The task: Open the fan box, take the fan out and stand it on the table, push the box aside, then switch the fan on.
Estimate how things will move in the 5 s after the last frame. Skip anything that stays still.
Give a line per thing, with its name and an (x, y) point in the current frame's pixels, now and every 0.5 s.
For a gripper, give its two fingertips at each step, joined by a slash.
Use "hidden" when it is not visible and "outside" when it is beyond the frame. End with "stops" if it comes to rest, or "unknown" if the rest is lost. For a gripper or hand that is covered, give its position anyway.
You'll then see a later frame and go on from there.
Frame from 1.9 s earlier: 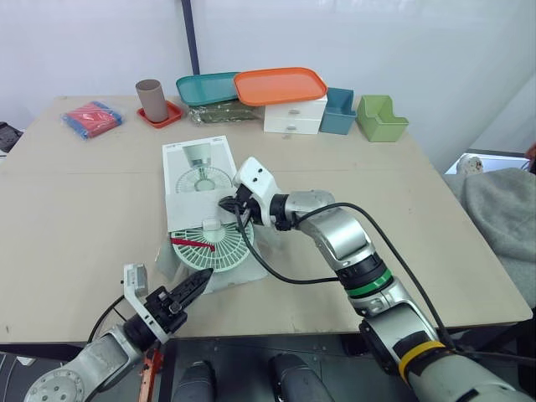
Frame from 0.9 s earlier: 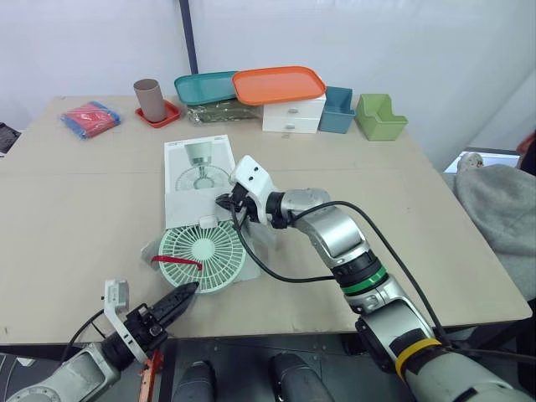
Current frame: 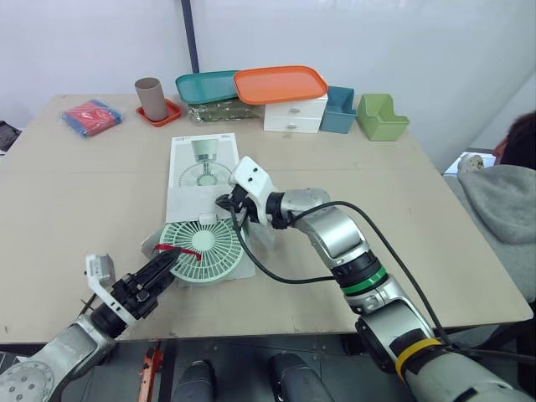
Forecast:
mint green desk fan: (203, 227) (204, 228) (204, 241) (204, 251) (205, 261) (207, 265) (208, 265) (208, 264) (209, 263) stops
left gripper: (178, 247)/(182, 250) (185, 245)/(188, 247) (184, 260)/(188, 262) (182, 271)/(185, 274) (179, 283)/(183, 287) (147, 301)/(157, 305) (111, 280)/(135, 305) (126, 265)/(145, 304) (158, 267)/(164, 302) (173, 266)/(174, 297) (187, 269)/(182, 296)
right gripper: (215, 202)/(217, 199) (215, 202)/(217, 199) (214, 202)/(215, 199) (212, 201)/(213, 198) (210, 200)/(212, 197) (215, 191)/(217, 187) (253, 215)/(254, 211) (277, 245)/(278, 241) (280, 254)/(281, 250) (281, 252)/(281, 248) (281, 250)/(281, 245)

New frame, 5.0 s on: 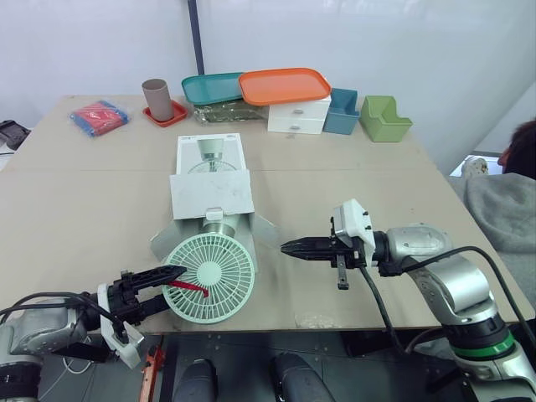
mint green desk fan: (210, 260) (212, 262) (211, 266) (197, 275) (183, 262) (163, 253) (107, 247) (49, 230) (46, 204) (44, 193) (49, 186)
white cardboard fan box: (212, 189) (211, 189) (211, 189) (206, 189) (197, 190) stops
left gripper: (187, 269)/(182, 296) (188, 274)/(182, 298) (186, 282)/(180, 304) (166, 291)/(167, 320) (148, 274)/(161, 312) (124, 266)/(147, 305) (60, 259)/(87, 293) (0, 229)/(24, 261) (0, 157)/(22, 225) (2, 123)/(21, 211) (4, 121)/(33, 200)
right gripper: (281, 250)/(281, 245) (278, 251)/(279, 247) (274, 249)/(275, 245) (265, 238)/(266, 235) (260, 241)/(261, 237) (256, 247)/(256, 242) (246, 247)/(246, 243) (241, 247)/(240, 243) (247, 249)/(247, 245) stops

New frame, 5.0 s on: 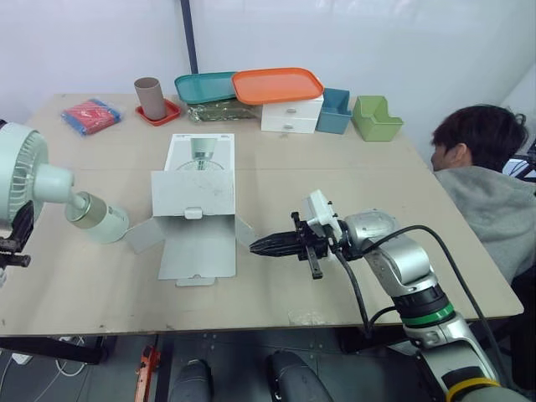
mint green desk fan: (49, 186) (46, 180) (66, 165) (64, 167) (63, 168) stops
white cardboard fan box: (197, 189) (195, 189) (195, 189) (195, 189) (195, 189) (194, 189) (203, 191) (211, 193) (219, 194) (286, 183) (342, 174)
left gripper: (4, 121)/(33, 200) (0, 163)/(50, 193) (0, 155)/(34, 167) (53, 192)/(85, 210) (106, 229)/(137, 253) (158, 266)/(188, 296) (163, 269)/(192, 298) (167, 271)/(196, 301) (172, 273)/(200, 304) (179, 267)/(205, 298) (186, 263)/(210, 294)
right gripper: (250, 250)/(250, 246) (250, 250)/(250, 246) (250, 249)/(250, 245) (245, 247)/(250, 234) (240, 245)/(250, 224) (234, 243)/(250, 213) (245, 232)/(257, 210) (256, 221)/(263, 208) (266, 209)/(269, 206) (326, 203)/(329, 200) (372, 198)/(382, 191)

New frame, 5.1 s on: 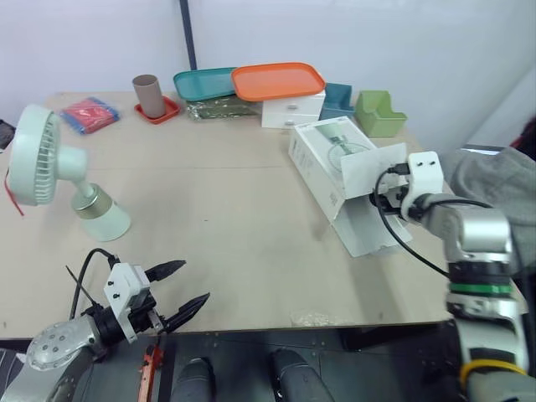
mint green desk fan: (64, 170) (65, 171) (66, 171) (65, 171) (64, 170) (64, 170) (64, 171) (63, 170) (102, 157) (149, 147) (185, 154)
left gripper: (186, 262)/(210, 293) (179, 252)/(205, 282) (124, 230)/(168, 252) (25, 198)/(85, 201) (0, 180)/(48, 176) (4, 173)/(60, 172) (10, 170)/(60, 169) (12, 169)/(55, 170) (51, 156)/(95, 159) (104, 145)/(145, 148) (142, 148)/(180, 154)
right gripper: (369, 198)/(387, 188) (325, 200)/(341, 168) (282, 206)/(293, 164) (256, 215)/(261, 178) (256, 222)/(262, 184) (258, 225)/(264, 187) (258, 226)/(265, 189) (258, 225)/(267, 189) (247, 214)/(257, 178) (220, 196)/(234, 160) (207, 194)/(225, 163)

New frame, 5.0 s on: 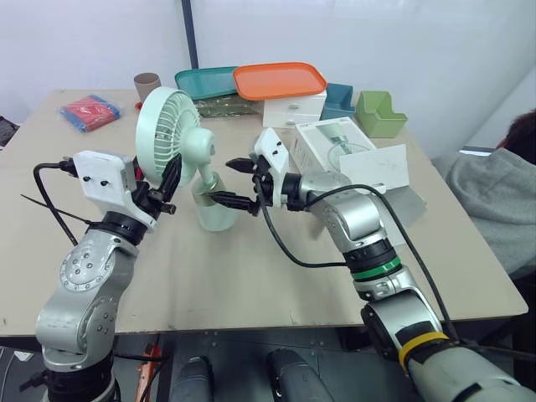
mint green desk fan: (185, 154) (195, 157) (195, 157) (195, 157) (205, 156) (233, 145) (226, 179) (214, 210) stops
left gripper: (142, 148)/(180, 154) (154, 151)/(191, 157) (156, 150)/(193, 157) (157, 150)/(193, 157) (152, 137)/(198, 153) (92, 148)/(130, 162) (147, 224)/(151, 227) (180, 242)/(184, 245) (196, 252)/(199, 255) (203, 256)/(206, 259) (206, 255)/(209, 258)
right gripper: (207, 194)/(225, 163) (199, 188)/(220, 161) (205, 180)/(214, 169) (205, 179)/(214, 169) (214, 176)/(223, 167) (239, 167)/(247, 157) (233, 205)/(238, 194) (223, 231)/(228, 218) stops

